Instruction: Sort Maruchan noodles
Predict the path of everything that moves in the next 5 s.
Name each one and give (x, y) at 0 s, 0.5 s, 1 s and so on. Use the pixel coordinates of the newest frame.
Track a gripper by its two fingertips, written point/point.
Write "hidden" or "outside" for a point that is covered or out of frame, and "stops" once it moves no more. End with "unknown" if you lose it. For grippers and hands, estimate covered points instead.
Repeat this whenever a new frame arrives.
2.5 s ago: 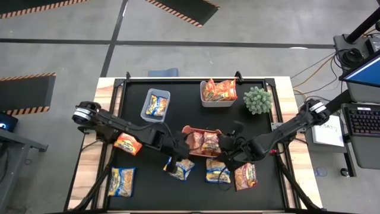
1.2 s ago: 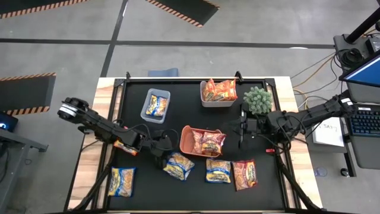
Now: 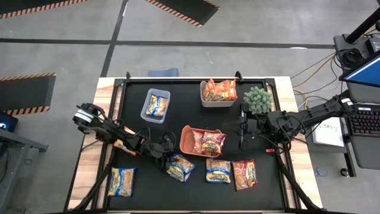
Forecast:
blue and yellow noodle packet: (179, 168) (177, 166) (171, 147) (163, 121) (160, 111) (157, 101) (157, 97) (157, 97) (157, 95) stops
left gripper: (166, 171)/(173, 158) (165, 164)/(168, 159) (158, 145)/(160, 143) (152, 123)/(154, 120) (153, 116)/(155, 114) (154, 109)/(156, 107) (155, 105)/(158, 104) (156, 104)/(160, 103) (154, 101)/(164, 100) (152, 106)/(164, 102) (146, 118)/(158, 114)
right gripper: (229, 133)/(222, 124) (229, 133)/(222, 124) (229, 133)/(222, 124) (229, 133)/(222, 124) (230, 133)/(223, 123) (230, 132)/(223, 122) (233, 129)/(225, 119) (238, 124)/(228, 115) (238, 122)/(228, 114) stops

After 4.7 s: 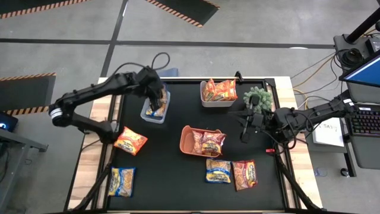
orange noodle packet: (130, 141) (130, 141) (130, 141) (130, 141) (130, 141) (131, 141) (148, 149) (154, 148) (151, 146) (153, 148) (154, 151)
left gripper: (152, 109)/(163, 103) (143, 125)/(155, 121) (134, 140)/(146, 139) (128, 141)/(144, 148) (130, 140)/(142, 147) (135, 143)/(139, 144) (153, 150)/(156, 151) (150, 156)/(152, 156) (144, 148)/(147, 147) (146, 150)/(148, 149) (148, 151)/(150, 150)

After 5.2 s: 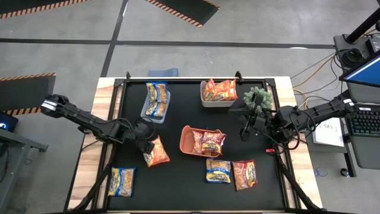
right gripper: (239, 118)/(229, 109) (239, 118)/(229, 110) (227, 125)/(218, 113) (206, 135)/(197, 118) (190, 141)/(181, 125) (179, 143)/(169, 129) (173, 146)/(163, 133) (168, 148)/(161, 136) (166, 149)/(159, 139) (163, 147)/(158, 140) (161, 145)/(158, 142)

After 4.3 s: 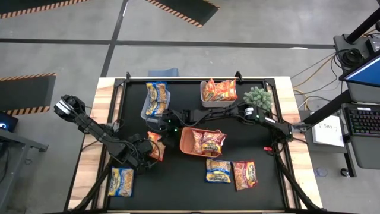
orange noodle packet: (154, 147) (155, 146) (155, 146) (156, 142) (161, 128) (180, 105) (202, 87) (205, 89) stops
left gripper: (151, 147)/(151, 144) (151, 147)/(151, 144) (153, 148)/(150, 143) (153, 150)/(145, 133) (149, 145)/(143, 122) (147, 141)/(146, 112) (148, 138)/(146, 108) stops
right gripper: (164, 148)/(158, 140) (162, 146)/(158, 142) (160, 145)/(159, 143) (161, 141)/(159, 139) (165, 127)/(164, 125) (182, 107)/(181, 105) (201, 93)/(200, 91) (203, 95)/(201, 93) stops

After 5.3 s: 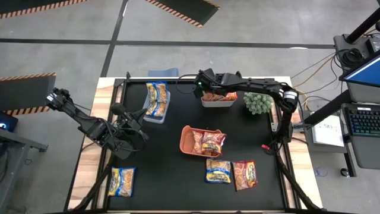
right gripper: (204, 96)/(202, 94) (202, 98)/(201, 96) (202, 98)/(201, 95) (204, 99)/(202, 92) (209, 97)/(206, 90) (207, 99)/(205, 94) (207, 100)/(205, 96) (207, 100)/(205, 96) (206, 100)/(204, 96) (209, 98)/(207, 96) (215, 96)/(213, 95)

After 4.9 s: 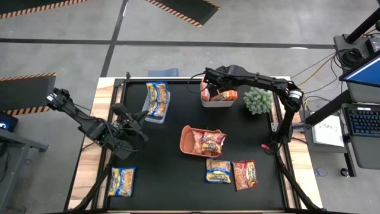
blue and yellow noodle packet: (218, 171) (218, 171) (218, 171) (218, 171) (218, 171) (218, 171) (218, 171) (218, 171) (218, 171) (214, 172) (199, 173)
left gripper: (148, 140)/(148, 111) (148, 141)/(148, 111) (148, 141)/(148, 111) (148, 141)/(148, 111) (148, 141)/(148, 111) (148, 141)/(148, 111) (150, 145)/(151, 115) (160, 164)/(165, 137) (171, 184)/(178, 158) (181, 201)/(188, 174) (184, 207)/(190, 180)
right gripper: (214, 96)/(212, 95) (218, 96)/(216, 95) (217, 97)/(215, 96) (217, 99)/(214, 98) (214, 98)/(211, 97) (212, 100)/(210, 99) (214, 112)/(211, 110) (221, 146)/(217, 142) (227, 174)/(224, 169) (227, 178)/(226, 175) (215, 179)/(216, 175)

